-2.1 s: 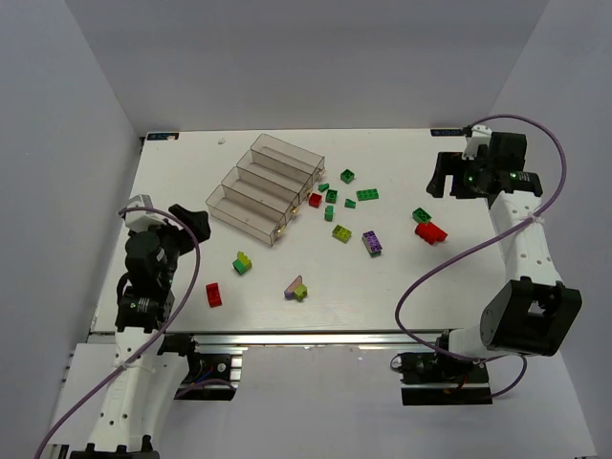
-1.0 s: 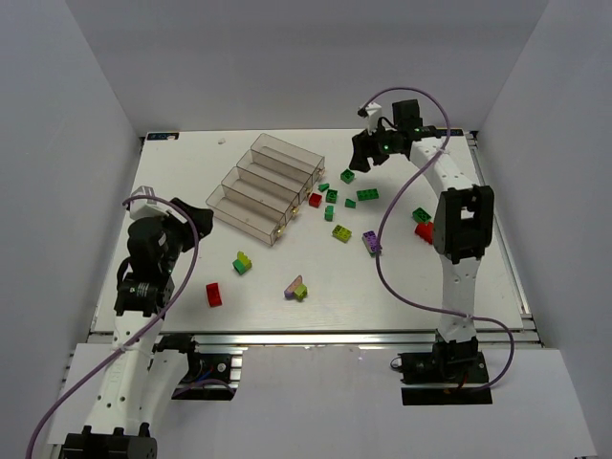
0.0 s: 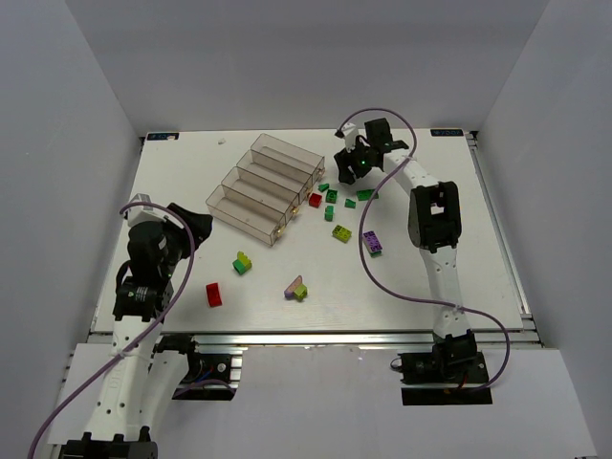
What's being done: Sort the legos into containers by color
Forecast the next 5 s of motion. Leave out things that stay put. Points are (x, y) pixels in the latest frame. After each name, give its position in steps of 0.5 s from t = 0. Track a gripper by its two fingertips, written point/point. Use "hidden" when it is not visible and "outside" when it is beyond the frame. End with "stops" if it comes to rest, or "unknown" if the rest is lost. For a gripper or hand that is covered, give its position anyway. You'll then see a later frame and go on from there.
robot's left gripper: (191, 231)/(209, 216) (190, 230)/(207, 215) (188, 228)/(205, 212) (186, 229)/(203, 214) (185, 238)/(201, 223) (210, 238)/(210, 238) (223, 269)/(240, 257) (232, 258)/(258, 258) (231, 256)/(251, 266) (235, 264)/(250, 273) (240, 260)/(250, 265)
robot's right gripper: (341, 180)/(353, 169) (345, 180)/(351, 174) (324, 162)/(329, 154) (264, 211)/(267, 203) (259, 223)/(264, 213) (258, 218)/(262, 209) (302, 190)/(309, 174) (317, 195)/(323, 180) (322, 191)/(329, 177) (325, 189)/(332, 175) (324, 195)/(331, 181)

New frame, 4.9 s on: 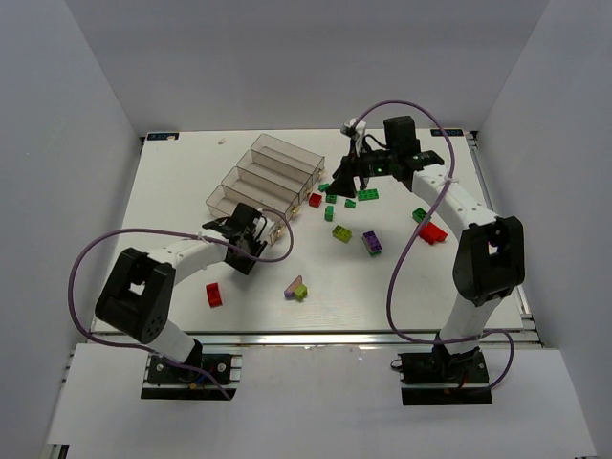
lime green brick: hidden (267, 226) (271, 225) (275, 224) (276, 222) (276, 211) (288, 186) (299, 178) (296, 182) (290, 194) (285, 204)
robot's left gripper: (238, 263)/(247, 269) (263, 231)/(272, 235) (270, 232)/(279, 236) (272, 228)/(281, 232) (270, 225)/(279, 229) (265, 232)/(274, 236) (260, 233)/(270, 235) (248, 210)/(261, 211) (245, 207)/(257, 207) (213, 208)/(236, 201) (212, 224)/(234, 214)
robot's right gripper: (325, 191)/(332, 177) (296, 214)/(307, 207) (270, 214)/(283, 216) (265, 220)/(275, 221) (263, 220)/(271, 220) (268, 214)/(274, 213) (282, 186)/(289, 185) (296, 179)/(302, 176) (286, 178)/(292, 174) (267, 194)/(273, 187) (269, 196)/(284, 178)

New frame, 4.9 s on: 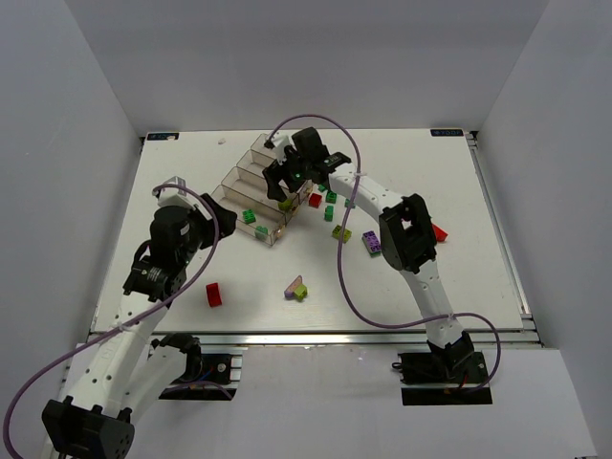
flat green rectangular brick: hidden (367, 194) (367, 194) (367, 194) (367, 194) (367, 194) (367, 195) (362, 199) (323, 183) (274, 189) (261, 203)
robot's left gripper: (211, 223)/(234, 213) (222, 225)/(235, 218) (229, 223)/(249, 213) (236, 212)/(256, 203) (238, 211)/(258, 202) (238, 209)/(258, 200) (239, 207)/(259, 197) (240, 199)/(259, 190) (235, 200)/(253, 191) (230, 204)/(247, 194) (229, 209)/(247, 199)
robot's right gripper: (268, 196)/(283, 179) (306, 161)/(311, 153) (356, 165)/(373, 157) (361, 179)/(375, 167) (369, 194)/(369, 173) (367, 201)/(366, 182) (367, 204)/(366, 189) (368, 206)/(367, 198) (337, 179)/(339, 172) (263, 194)/(267, 188) (257, 205)/(262, 200)

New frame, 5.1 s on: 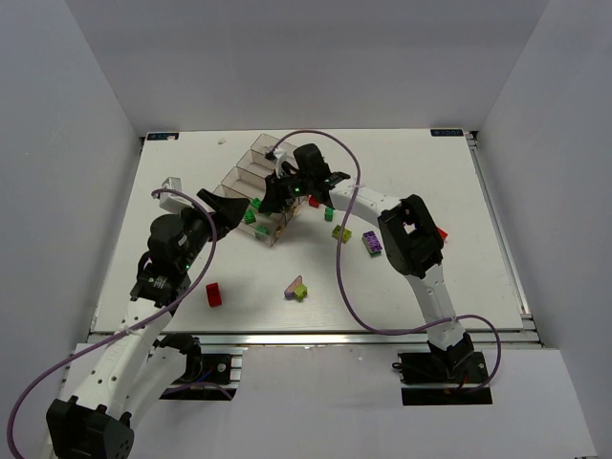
flat green rectangular brick: (261, 208) (263, 216) (265, 226) stops
robot's left gripper: (230, 210)/(246, 199) (231, 210)/(247, 200) (258, 204)/(258, 204) (315, 199)/(330, 196) (326, 213)/(340, 212) (321, 209)/(335, 209) (326, 210)/(333, 210) (317, 200)/(324, 200) (247, 207)/(254, 205) (242, 214)/(258, 211) (239, 205)/(252, 201)
robot's right gripper: (259, 210)/(263, 205) (259, 215)/(266, 207) (276, 189)/(278, 185) (370, 173)/(384, 165) (392, 180)/(405, 175) (392, 180)/(405, 175) (392, 180)/(405, 175) (398, 184)/(403, 182) (399, 191)/(409, 186) (402, 199)/(416, 190) (412, 201)/(426, 191)

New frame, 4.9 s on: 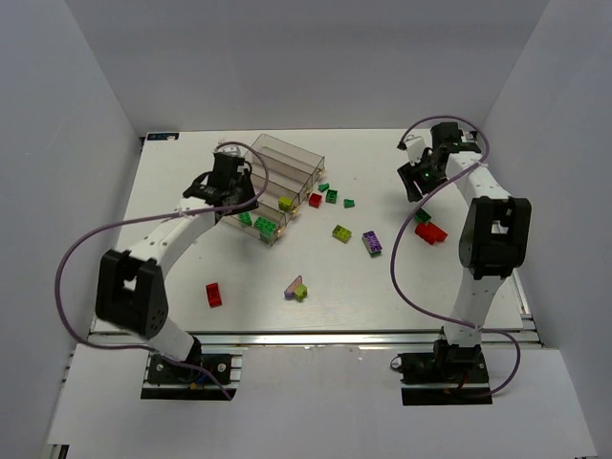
dark green brick: (421, 215) (421, 215) (421, 215) hidden (274, 193) (261, 207) (257, 218) stops
purple rectangular brick: (372, 242) (372, 242) (372, 242) (372, 242) (372, 242) (372, 242) (372, 242) (372, 242) (372, 242) (373, 241) (363, 226)
thin green plate: (372, 246) (372, 246) (372, 246) (372, 246) (372, 246) (372, 246) (372, 246) (372, 246) (372, 246) (373, 245) (360, 230)
robot's left gripper: (242, 205)/(253, 202) (226, 223)/(244, 216) (225, 225)/(243, 216) (222, 221)/(239, 212) (217, 222)/(233, 212) (213, 229)/(228, 218) (214, 234)/(230, 221) (229, 229)/(230, 227) (231, 228)/(243, 219) (232, 227)/(244, 218) (240, 223)/(252, 216)
robot's right gripper: (410, 200)/(425, 190) (414, 217)/(426, 207) (417, 222)/(424, 216) (396, 205)/(401, 198) (286, 195)/(287, 186) (251, 209)/(255, 202) (254, 216)/(261, 205) (291, 191)/(293, 188) (363, 233)/(379, 222) (365, 244)/(380, 236) (362, 233)/(370, 229)

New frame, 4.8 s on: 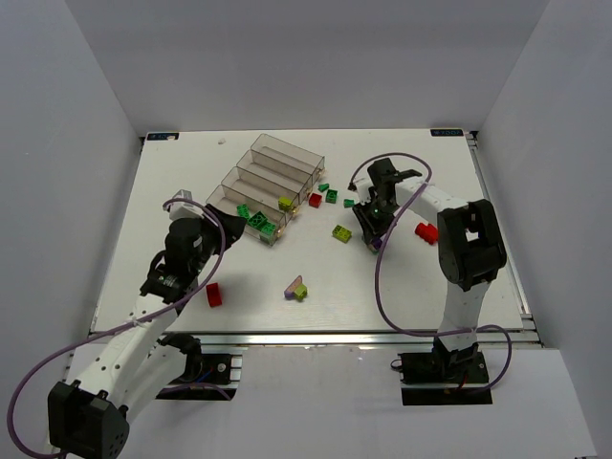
purple rectangular brick: (375, 240) (336, 196) (307, 184) (301, 185) (301, 185) (303, 183) (314, 175) (314, 174) (314, 173) (309, 171) (296, 166)
thin green plate: (374, 244) (330, 200) (300, 189) (295, 189) (294, 189) (289, 190) (263, 192) (249, 200) (235, 207) (225, 212) (225, 212)
robot's left gripper: (232, 227)/(244, 218) (271, 215)/(279, 210) (294, 191)/(299, 193) (298, 193)/(302, 195) (300, 191)/(301, 192) (296, 193)/(298, 194) (267, 193)/(271, 191) (244, 195)/(252, 191) (231, 208)/(245, 202) (226, 196)/(237, 191) (199, 226)/(219, 212)
robot's right gripper: (368, 242)/(376, 238) (328, 194)/(330, 189) (297, 184)/(295, 184) (296, 183)/(293, 183) (294, 184)/(291, 184) (296, 184)/(293, 184) (306, 173)/(304, 171) (307, 174)/(309, 170) (311, 170)/(315, 165) (300, 178)/(304, 171) (286, 172)/(291, 164)

